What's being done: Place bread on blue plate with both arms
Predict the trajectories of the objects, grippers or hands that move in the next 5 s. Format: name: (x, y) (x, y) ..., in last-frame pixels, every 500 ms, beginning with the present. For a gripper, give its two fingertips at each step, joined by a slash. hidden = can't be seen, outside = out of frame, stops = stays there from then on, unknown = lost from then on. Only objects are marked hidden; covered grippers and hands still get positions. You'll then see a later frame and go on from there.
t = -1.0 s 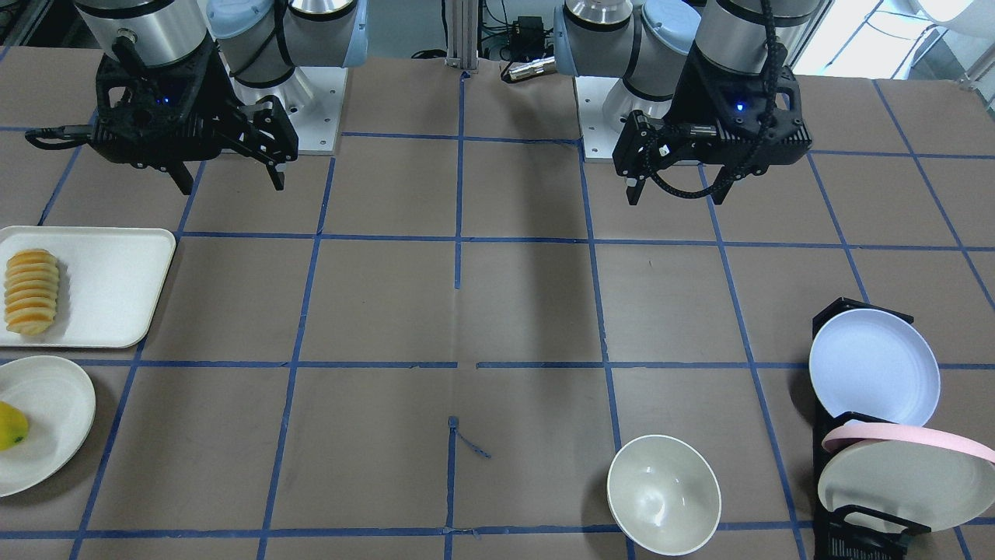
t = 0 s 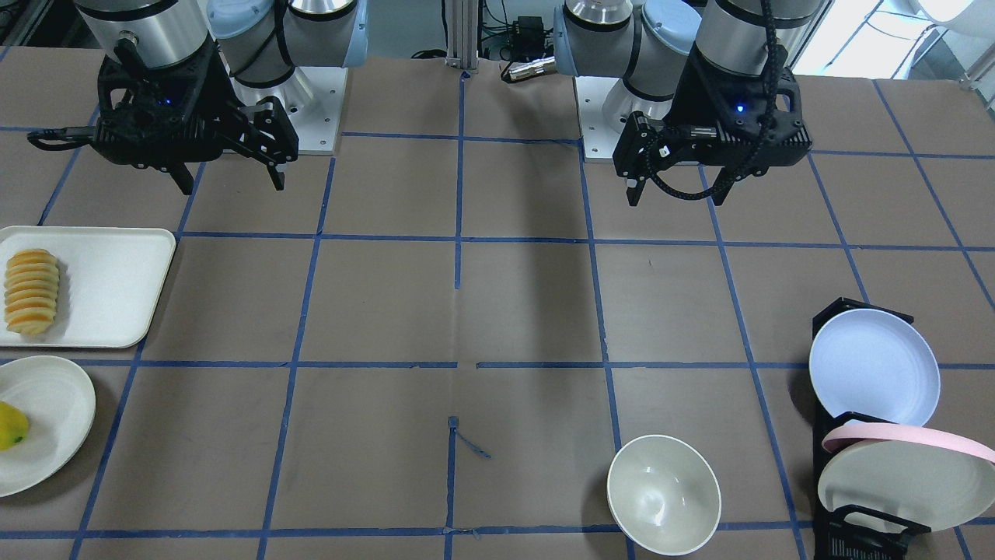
blue plate: (874, 369) (874, 369) (874, 369) (874, 369) (875, 369) (876, 369) (875, 368) (818, 332) (749, 305) (597, 342) (474, 361)
robot's left gripper: (711, 200)/(635, 200) (770, 200)/(699, 210) (898, 215)/(850, 242) (946, 277)/(910, 307) (934, 319)/(906, 341) (920, 336)/(909, 346) (920, 340)/(920, 340) (913, 311)/(913, 311) (811, 278)/(811, 278) (641, 312)/(641, 312) (529, 328)/(529, 328)
robot's right gripper: (278, 185)/(195, 189) (252, 189)/(169, 191) (244, 189)/(162, 190) (200, 204)/(122, 203) (130, 232)/(62, 239) (77, 251)/(12, 264) (45, 266)/outside (53, 270)/outside (61, 271)/(5, 295) (48, 279)/(22, 288) (26, 278)/(16, 280)

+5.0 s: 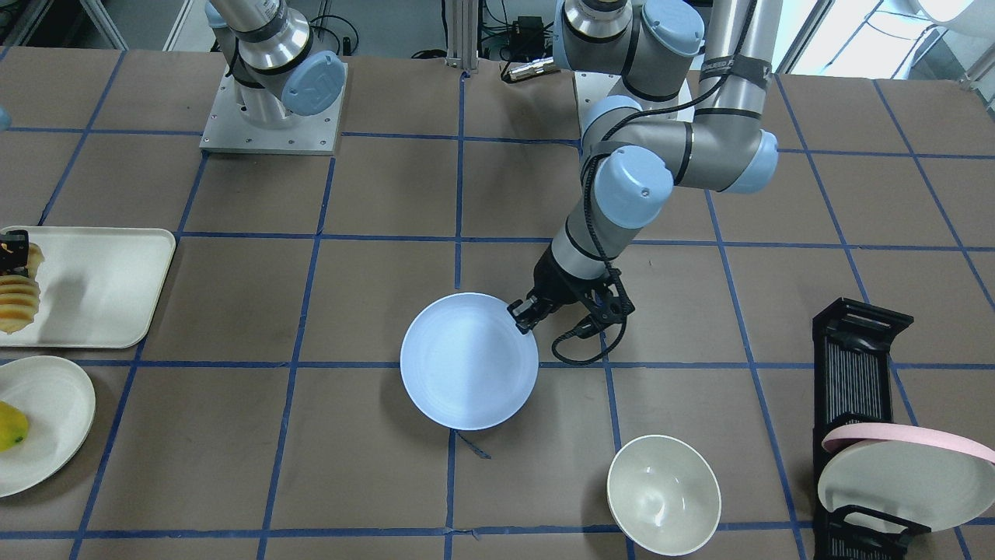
ridged yellow bread: (14, 289) (75, 303) (136, 317) (229, 328) (347, 337) (422, 344) (427, 350) stops
robot's left gripper: (526, 328)/(526, 328) (519, 320)/(503, 328) (585, 272)/(526, 287) (654, 193)/(579, 194) (695, 187)/(617, 182) (710, 195)/(633, 189) stops
robot's right gripper: (26, 277)/(16, 280) (36, 276)/(28, 277) (115, 297)/(107, 298) (273, 301)/(265, 301) (395, 303)/(389, 303) (442, 329)/(436, 329) (462, 338)/(424, 337) (435, 342)/(370, 345) (336, 255)/(256, 264) (295, 205)/(213, 214) (279, 224)/(198, 232)

